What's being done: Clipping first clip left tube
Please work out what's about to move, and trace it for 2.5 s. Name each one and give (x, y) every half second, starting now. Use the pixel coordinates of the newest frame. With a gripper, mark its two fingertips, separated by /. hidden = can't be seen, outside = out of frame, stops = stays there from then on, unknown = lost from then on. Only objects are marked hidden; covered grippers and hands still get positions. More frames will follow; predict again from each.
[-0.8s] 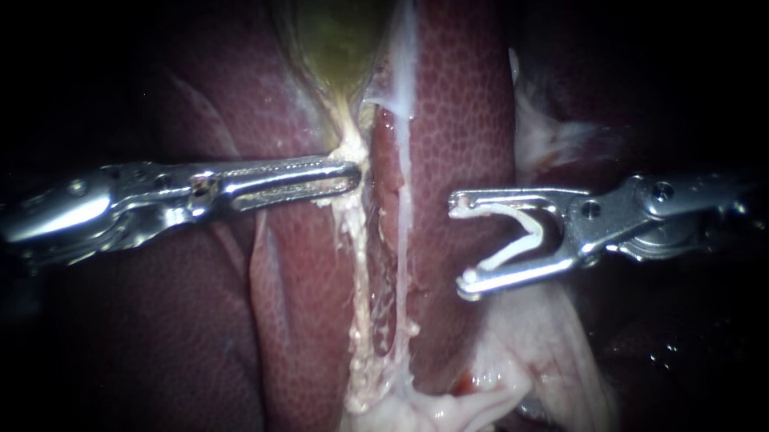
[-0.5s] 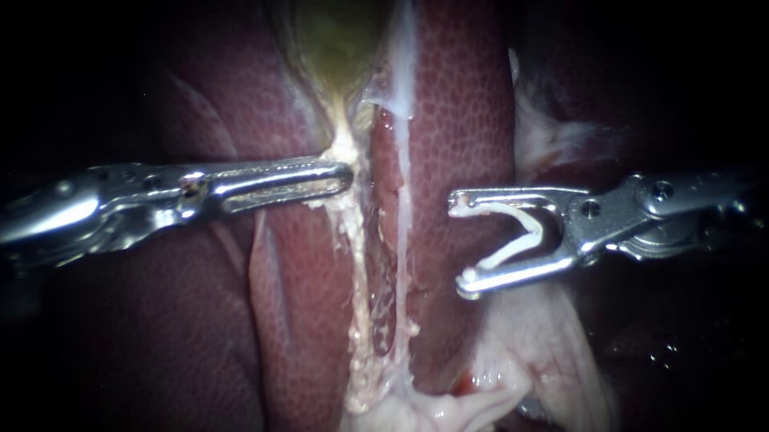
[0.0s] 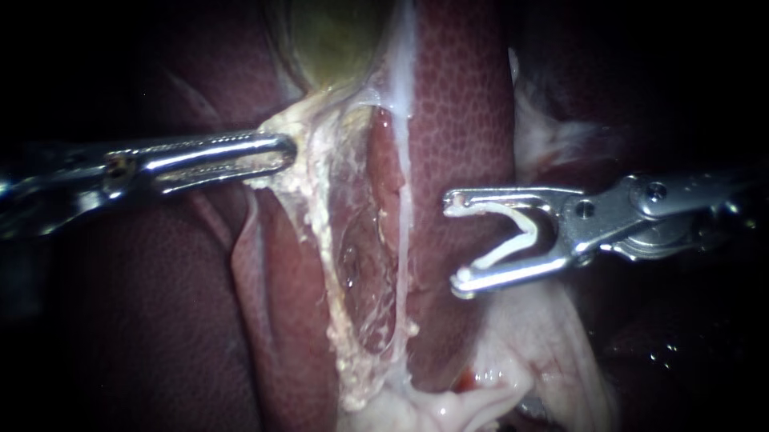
white surgical clip: (496, 238) (422, 260) (381, 284) (356, 308) (337, 337) (324, 340)
right gripper: (446, 200)/(454, 289) (376, 223)/(380, 307) (342, 250)/(341, 325) (318, 276)/(318, 349) (297, 309)/(302, 380) (285, 334)/(287, 360)

